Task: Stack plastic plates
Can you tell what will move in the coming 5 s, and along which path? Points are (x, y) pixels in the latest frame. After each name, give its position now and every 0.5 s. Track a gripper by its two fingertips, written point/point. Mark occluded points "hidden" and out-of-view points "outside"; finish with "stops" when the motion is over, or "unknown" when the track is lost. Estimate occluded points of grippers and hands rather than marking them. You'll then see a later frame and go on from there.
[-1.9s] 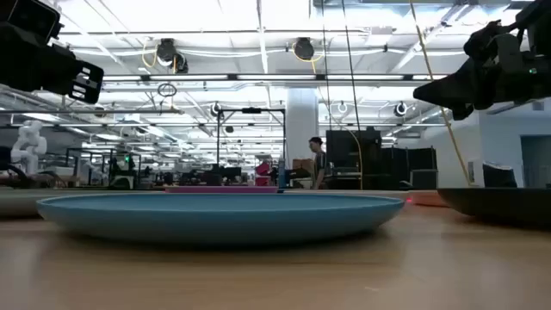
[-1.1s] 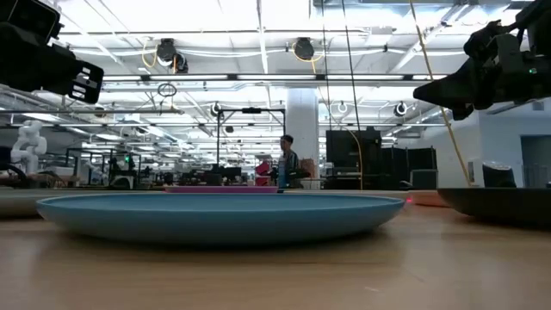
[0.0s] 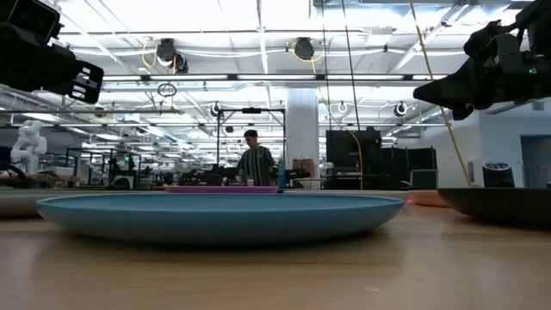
robot's left gripper: (80, 65)/(71, 62) (80, 65)/(71, 62) (79, 65)/(71, 62) (80, 65)/(71, 62) (80, 64)/(71, 63) (80, 62)/(71, 61) (77, 59)/(68, 56) (77, 57)/(69, 56) (77, 57)/(69, 56) (77, 41)/(68, 40) (74, 19)/(65, 17)
robot's right gripper: (411, 98)/(411, 100) (411, 98)/(411, 100) (411, 98)/(411, 100) (411, 98)/(411, 100) (409, 78)/(409, 81) (388, 25)/(387, 29) (314, 3)/(314, 7) (242, 10)/(243, 14) (180, 40)/(183, 44) (176, 99)/(179, 102) (164, 132)/(168, 134)

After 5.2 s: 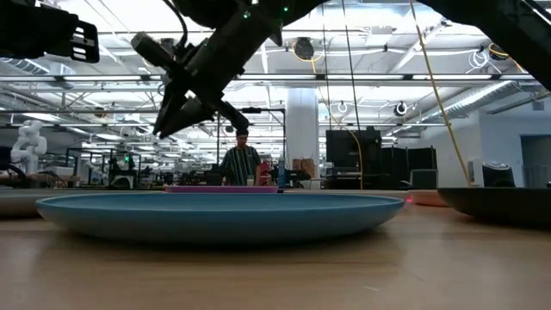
large blue plate: (220, 219) (220, 219) (220, 219) (220, 219) (220, 219) (220, 219) (220, 219) (223, 219) (231, 219) (239, 219) (242, 220)
large grey plate: (45, 203) (45, 203) (45, 203) (45, 203) (45, 203) (45, 203) (45, 203) (44, 202) (43, 198) (42, 195) (67, 162)
robot's left gripper: (74, 19)/(65, 17) (74, 19)/(65, 17) (74, 19)/(66, 17) (74, 18)/(66, 17) (74, 19)/(66, 17) (74, 20)/(65, 18) (74, 17)/(66, 15) outside outside stops
robot's right gripper: (156, 123)/(160, 126) (144, 110)/(147, 112) (142, 131)/(145, 133) (124, 126)/(124, 126) (159, 170)/(161, 171) (156, 172)/(175, 179) (157, 172)/(176, 179) (151, 188)/(170, 195) (138, 190)/(155, 198) (133, 185)/(134, 185) (128, 154)/(129, 155)

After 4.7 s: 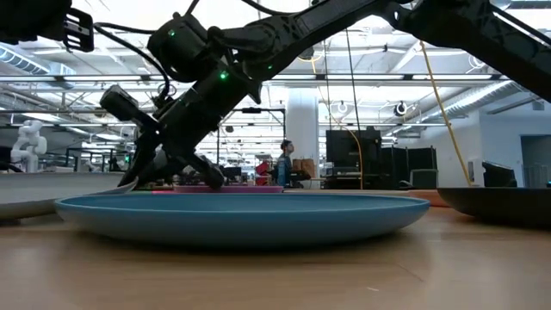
large grey plate: (41, 194) (83, 140) (125, 87) (174, 78) (220, 88) (233, 53) (250, 86) (263, 164) (242, 195) (237, 201) (238, 201)
robot's left gripper: outside outside outside outside outside (66, 0)/outside (66, 0)/outside (66, 0)/outside outside outside outside
robot's right gripper: (128, 177)/(129, 178) (135, 121)/(136, 121) (210, 69)/(210, 69) (264, 64)/(265, 65) (284, 59)/(284, 60) (293, 13)/(294, 13) (323, 97)/(324, 98) (326, 132)/(329, 137) (322, 124)/(332, 140) (314, 89)/(321, 107) (330, 80)/(334, 99)

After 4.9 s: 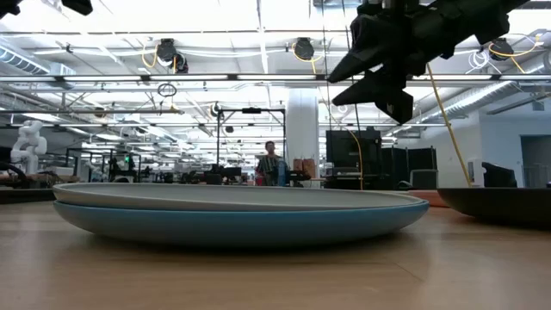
robot's left gripper: outside outside (149, 1)/outside (154, 57)/(155, 55) (155, 49)/(155, 48) stops
robot's right gripper: (323, 73)/(327, 92) (337, 103)/(338, 114) (345, 91)/(346, 105) (317, 75)/(323, 83) (250, 94)/(257, 97) (219, 148)/(225, 146) (215, 180)/(222, 177) (209, 176)/(216, 173) (196, 163)/(205, 162) (208, 190)/(215, 186) (204, 176)/(205, 176)

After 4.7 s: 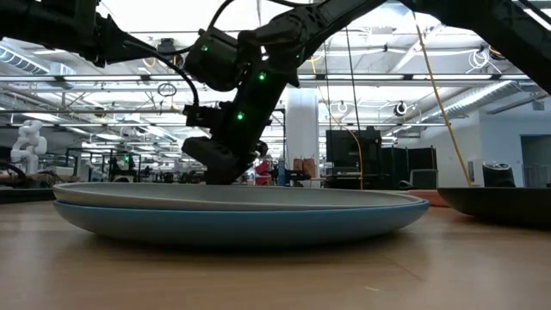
small purple plate: hidden hidden hidden (213, 129) (221, 151) (228, 173) (229, 188) (227, 191) (252, 191) (260, 191) (260, 191)
robot's right gripper: (208, 187)/(211, 186) (193, 151)/(194, 151) (193, 94)/(193, 94) (204, 69)/(205, 70) (202, 65)/(208, 73) (230, 78)/(239, 90) (240, 168)/(246, 167) (224, 189)/(224, 189) (267, 159)/(267, 159) (389, 109)/(394, 108) outside

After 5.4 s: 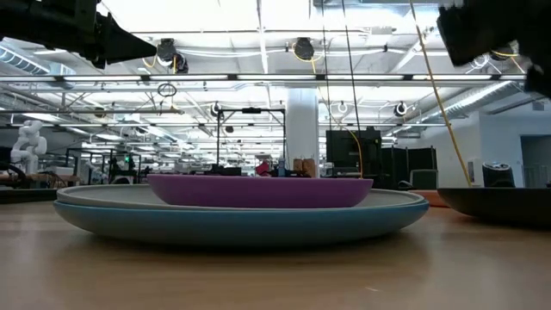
small black plate: (520, 207) (520, 207) (515, 205) (504, 127) (386, 89) (303, 79) (280, 99) (274, 146) (268, 182) stops
robot's right gripper: outside outside (543, 199)/(542, 199) (499, 82)/(499, 83) (353, 31)/(354, 31) (277, 12)/(277, 13) (274, 58)/(274, 59) (273, 58)/(274, 63) (274, 64)/(275, 70) (337, 103)/(339, 103) (342, 123)/(347, 121)

